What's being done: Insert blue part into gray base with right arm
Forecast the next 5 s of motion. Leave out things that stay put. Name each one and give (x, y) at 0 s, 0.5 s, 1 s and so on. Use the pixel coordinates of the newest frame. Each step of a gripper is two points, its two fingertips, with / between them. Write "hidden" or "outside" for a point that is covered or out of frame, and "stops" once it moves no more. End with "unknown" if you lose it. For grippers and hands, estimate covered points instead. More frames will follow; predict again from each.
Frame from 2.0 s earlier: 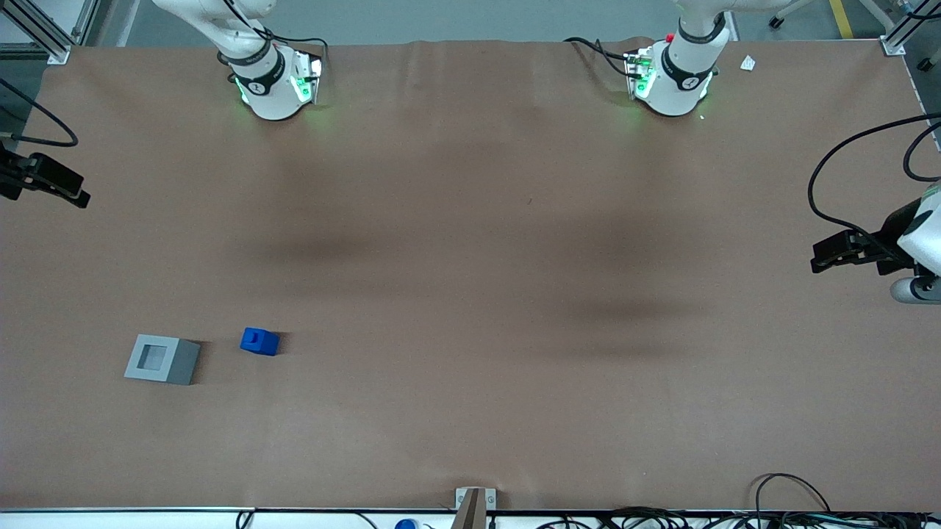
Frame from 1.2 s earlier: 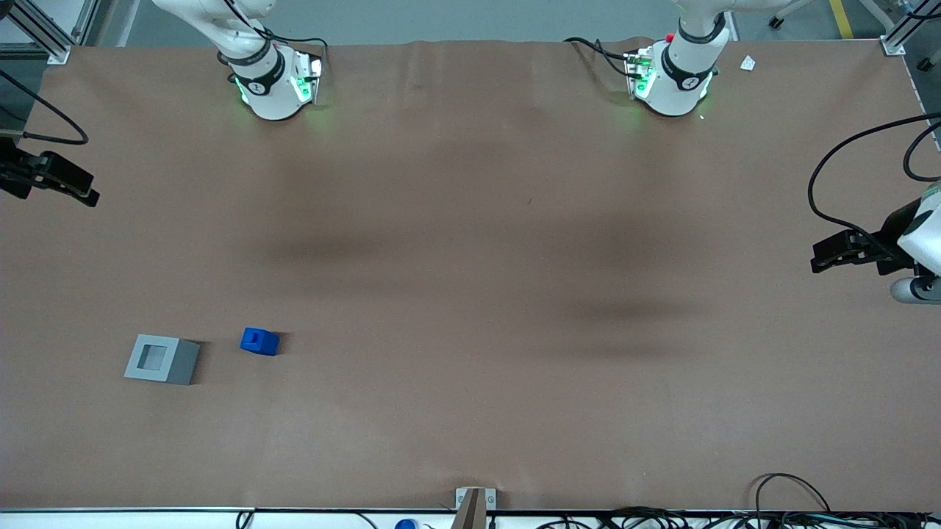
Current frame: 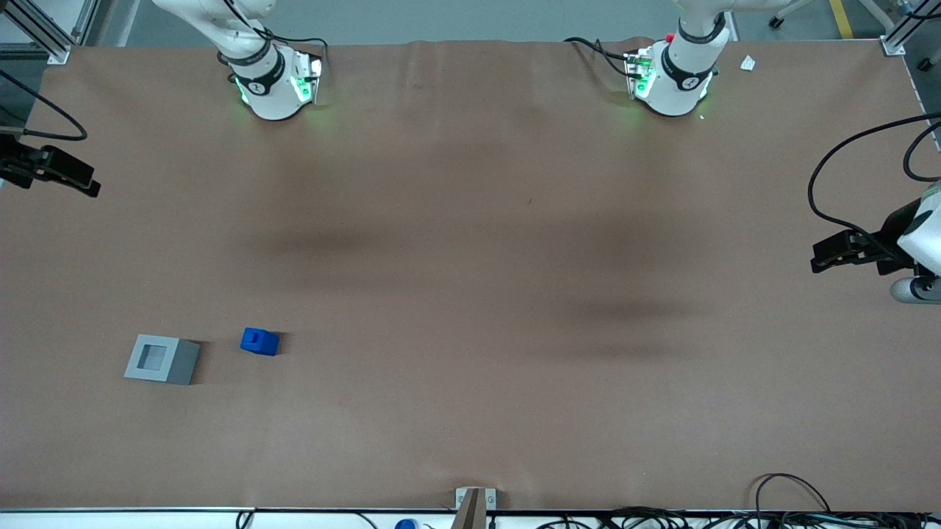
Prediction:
gripper: (36, 184)/(97, 191) (36, 179)/(96, 186) (36, 179)/(96, 186) (36, 179)/(96, 186) (36, 180)/(96, 188) (81, 239)/(135, 244) (146, 284)/(193, 286) (184, 320)/(227, 322) (217, 340)/(257, 342) (228, 338)/(266, 342) (240, 339)/(272, 344)

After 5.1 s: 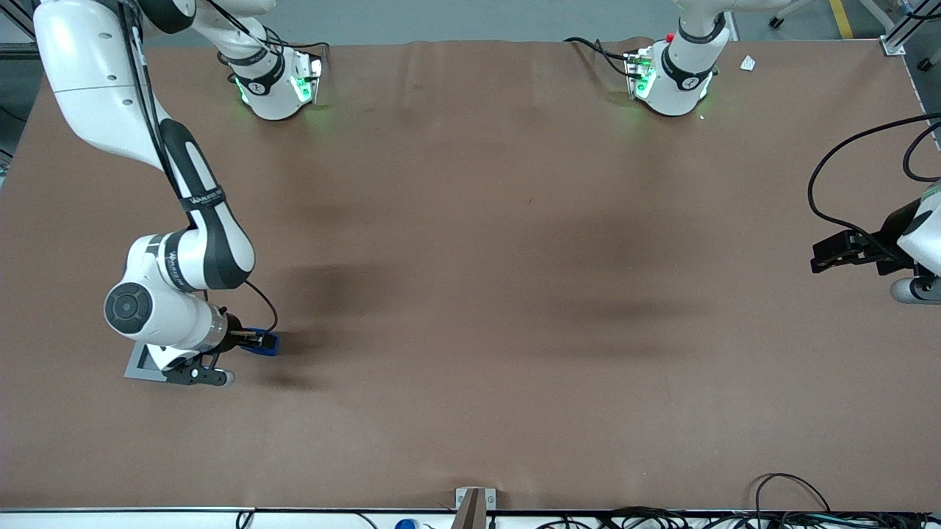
blue block part: (260, 341) (260, 341) (259, 342) (241, 348) (163, 356) (149, 353) stops
gripper: (240, 339)/(271, 344) (239, 341)/(271, 346) (245, 343)/(265, 346) (230, 349)/(251, 353) (137, 355)/(158, 362) (127, 354)/(149, 358) (122, 355)/(145, 357) (121, 356)/(143, 358) (127, 356)/(149, 358) (125, 361)/(149, 363) (112, 364)/(153, 368)

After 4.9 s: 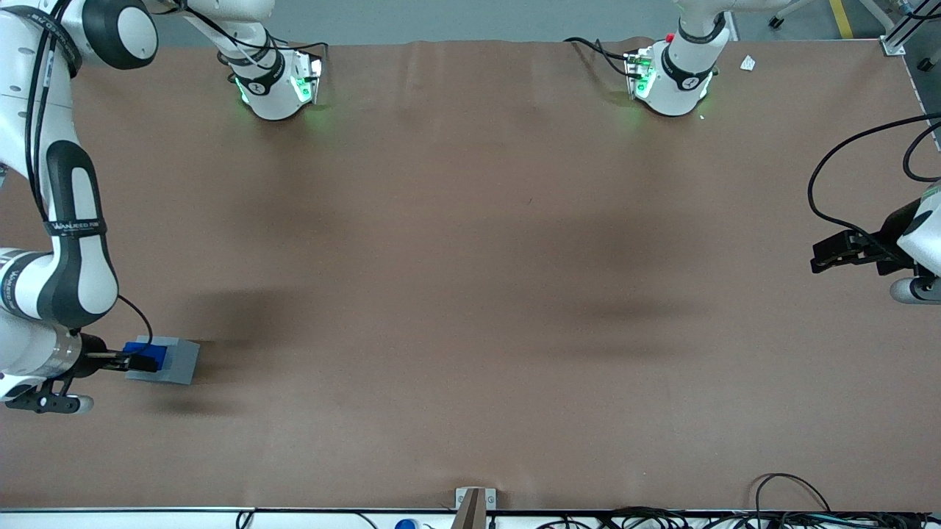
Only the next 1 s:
gripper: (115, 364)/(155, 367) (65, 363)/(112, 366) (46, 294)/(102, 296)

